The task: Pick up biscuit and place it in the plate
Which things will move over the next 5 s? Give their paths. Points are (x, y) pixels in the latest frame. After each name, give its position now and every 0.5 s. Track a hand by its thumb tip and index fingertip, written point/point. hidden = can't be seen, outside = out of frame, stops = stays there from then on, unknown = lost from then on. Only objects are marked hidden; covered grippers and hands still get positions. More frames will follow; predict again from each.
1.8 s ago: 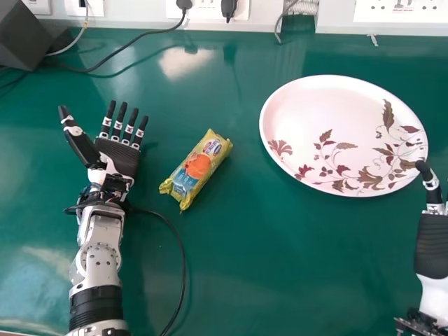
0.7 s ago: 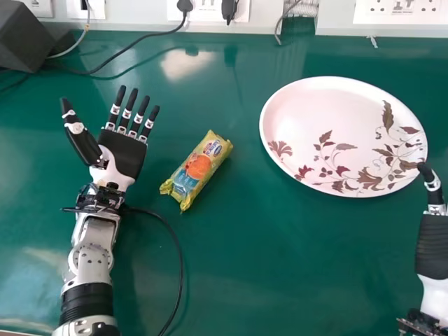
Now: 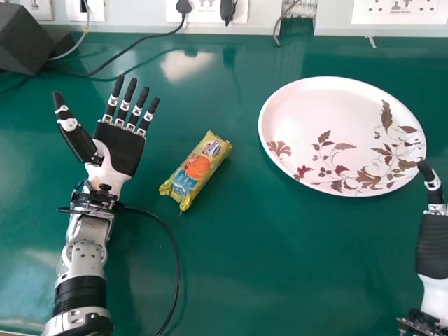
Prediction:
left robot hand: (56, 93)/(121, 76) (41, 92)/(111, 76) (36, 81)/(110, 65) (53, 68)/(120, 56) (67, 58)/(126, 46) (91, 58)/(133, 40) (119, 66)/(142, 39) (147, 80)/(154, 45) (181, 102)/(171, 64) (195, 111)/(174, 67) (204, 123)/(179, 75)

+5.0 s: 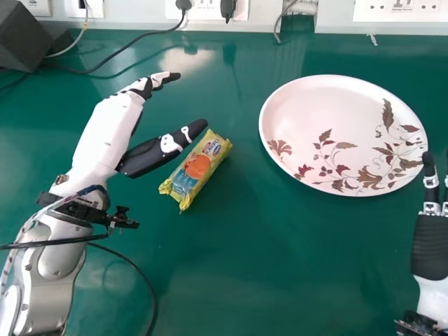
left robot hand: (204, 123)/(179, 75) (212, 136)/(186, 94) (217, 146)/(188, 107) (219, 151)/(190, 111) (219, 161)/(190, 121) (218, 171)/(189, 132) (217, 178)/(190, 143) (218, 184)/(193, 149) (218, 184)/(193, 150) (218, 180)/(193, 147) (217, 176)/(192, 144)

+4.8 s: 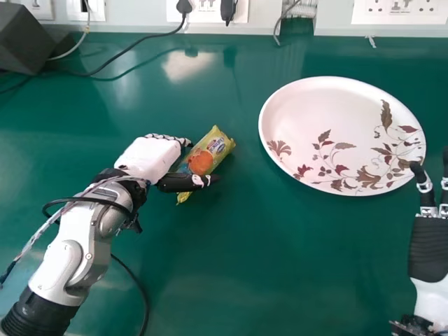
yellow biscuit packet: (198, 164) (197, 161) (196, 158) (195, 155) (194, 155) (194, 154) (194, 154) (193, 154) (192, 154) (190, 149) (188, 141)
left robot hand: (218, 178)/(193, 145) (215, 172)/(191, 142) (212, 166)/(189, 140) (209, 160)/(188, 137) (208, 159)/(187, 137) (207, 157)/(186, 136) (208, 156)/(185, 136) (208, 155)/(183, 136) (207, 154)/(182, 135) (205, 150)/(180, 130) (204, 142)/(177, 122)

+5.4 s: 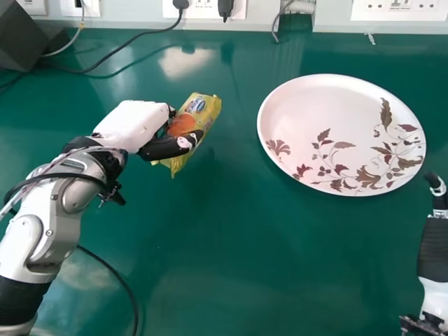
yellow biscuit packet: (188, 133) (193, 120) (197, 111) (203, 98) (214, 87) (231, 82) (250, 75) (270, 66) (293, 66) (322, 73) (343, 89)
left robot hand: (202, 133)/(175, 113) (206, 120)/(178, 101) (210, 112)/(181, 92) (216, 100)/(185, 78) (227, 90)/(195, 67) (244, 84)/(213, 60) (263, 78)/(232, 53) (282, 70)/(251, 45) (307, 69)/(276, 45) (338, 77)/(308, 50) (359, 97)/(334, 66)

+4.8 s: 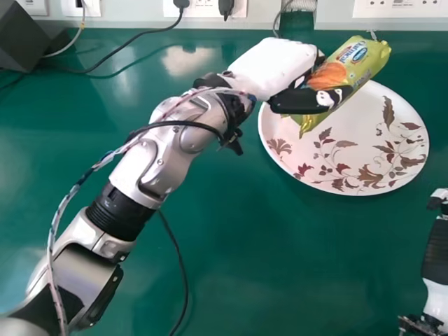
yellow biscuit packet: (336, 83) (354, 99) (351, 111) (348, 123) (346, 132) (345, 138) (344, 144) stops
left robot hand: (351, 89)/(324, 60) (371, 108)/(348, 76) (367, 120)/(346, 90) (362, 132)/(344, 104) (359, 141)/(343, 114) (359, 147)/(344, 121) (358, 152)/(345, 127) (355, 151)/(343, 126) (353, 154)/(341, 125) (352, 159)/(340, 125) (351, 165)/(339, 124)

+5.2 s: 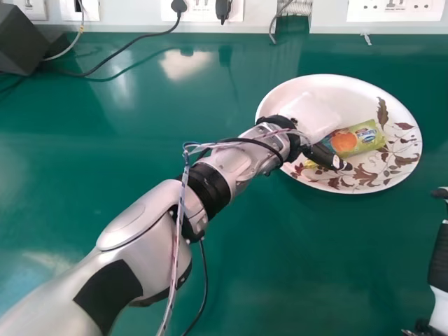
left robot hand: (351, 167)/(339, 123) (351, 169)/(342, 122) (351, 170)/(344, 120) (355, 163)/(346, 116) (358, 155)/(347, 108) (359, 150)/(347, 102) (355, 142)/(344, 89) (352, 134)/(341, 76) (336, 116)/(329, 58) (304, 83)/(303, 32) (272, 50)/(278, 7)

